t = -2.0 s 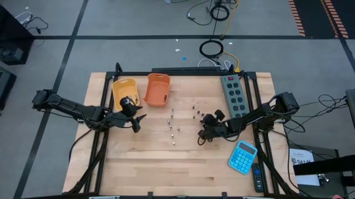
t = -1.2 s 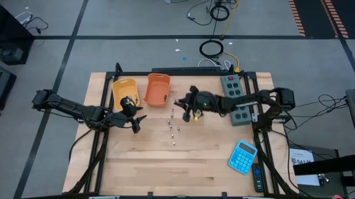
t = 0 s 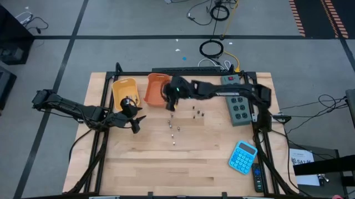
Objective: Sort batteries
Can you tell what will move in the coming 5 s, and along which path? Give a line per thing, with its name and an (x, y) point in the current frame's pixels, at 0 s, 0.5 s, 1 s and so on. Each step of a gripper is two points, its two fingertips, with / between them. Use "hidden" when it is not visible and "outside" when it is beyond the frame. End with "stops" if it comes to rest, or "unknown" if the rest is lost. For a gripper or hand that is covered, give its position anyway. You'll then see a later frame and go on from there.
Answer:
dark battery: (202, 114) (202, 114) hidden hidden (202, 114) (202, 114) (202, 114) (201, 115) (193, 115) (169, 100) (156, 97)
robot's right gripper: (163, 97)/(164, 91) (187, 106)/(190, 101) (196, 111)/(199, 107) (201, 113)/(204, 109) (201, 113)/(204, 109) (200, 114)/(203, 110) (199, 115)/(202, 112) (200, 114)/(201, 113) (192, 114)/(193, 113) (166, 101)/(167, 100) (152, 90)/(153, 87)

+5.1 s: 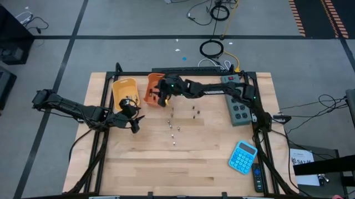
dark battery: (199, 112) hidden (199, 112) (199, 112) (199, 112) (199, 112) (199, 110) (199, 99) (176, 90) (163, 95) (157, 98)
robot's left gripper: (141, 108)/(145, 116) (145, 106)/(148, 114) (159, 113)/(161, 121) (165, 117)/(167, 125) (165, 109)/(167, 117) (165, 107)/(167, 115) (166, 106)/(168, 114) (160, 103)/(163, 111) (148, 94)/(153, 101) (148, 99)/(152, 106) (153, 105)/(156, 112)
robot's right gripper: (153, 91)/(155, 86) (173, 96)/(174, 90) (195, 108)/(198, 103) (200, 111)/(203, 107) (202, 110)/(204, 107) (197, 111)/(200, 106) (198, 109)/(198, 109) (200, 100)/(201, 100) (175, 88)/(175, 88) (160, 91)/(161, 88) (167, 98)/(167, 93)

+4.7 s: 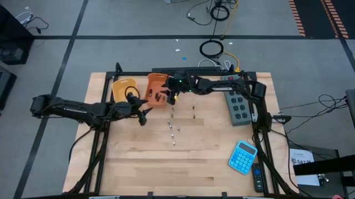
silver battery: (169, 122) (169, 122) (169, 122) (169, 122) (169, 122) (169, 122) (169, 122) (169, 122) (169, 121) (167, 121) (153, 109)
robot's left gripper: (148, 101)/(152, 108) (157, 110)/(160, 117) (160, 117)/(162, 124) (164, 117)/(166, 124) (167, 118)/(169, 126) (168, 118)/(170, 124) (168, 118)/(169, 123) (169, 118)/(170, 124) (169, 120)/(170, 122) (167, 120)/(167, 121) (154, 107)/(155, 108)
robot's right gripper: (161, 91)/(162, 86) (175, 103)/(175, 98) (188, 104)/(190, 99) (190, 104)/(193, 100) stops

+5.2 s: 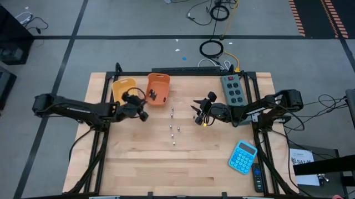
silver battery: (146, 102) hidden hidden hidden hidden hidden hidden hidden hidden (124, 92) (126, 93)
robot's left gripper: (146, 100)/(147, 101) (133, 98)/(134, 99) (130, 97)/(131, 98) (127, 91)/(129, 92) (128, 88)/(129, 89) (131, 91)/(132, 91) (129, 92)/(132, 94) (128, 85)/(131, 87) (149, 97)/(151, 100) (162, 117)/(163, 121) (165, 125)/(165, 129)

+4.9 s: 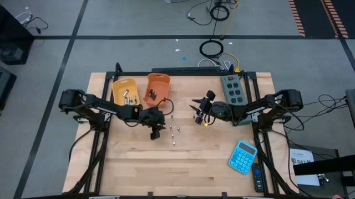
silver battery: (170, 127) (170, 127) (170, 127) (171, 126) (169, 122) (157, 110) hidden hidden hidden hidden hidden
robot's left gripper: (165, 124)/(165, 128) (168, 125)/(169, 129) (169, 122)/(169, 128) (172, 123)/(172, 130) (172, 125)/(172, 126) (151, 99)/(152, 101) (129, 92)/(131, 93) (128, 92)/(129, 93) (128, 94)/(129, 95) (128, 93)/(131, 95) (129, 85)/(132, 87)

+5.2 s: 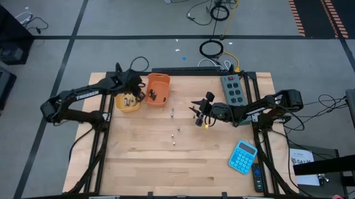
robot's left gripper: (137, 87)/(140, 89) (158, 106)/(158, 110) (163, 116)/(164, 120) (169, 115)/(169, 119) (170, 114)/(171, 118) (173, 111)/(174, 116) (172, 112)/(174, 117) (173, 116)/(174, 118) (155, 96)/(156, 97) (132, 92)/(133, 93) (132, 92)/(133, 93)

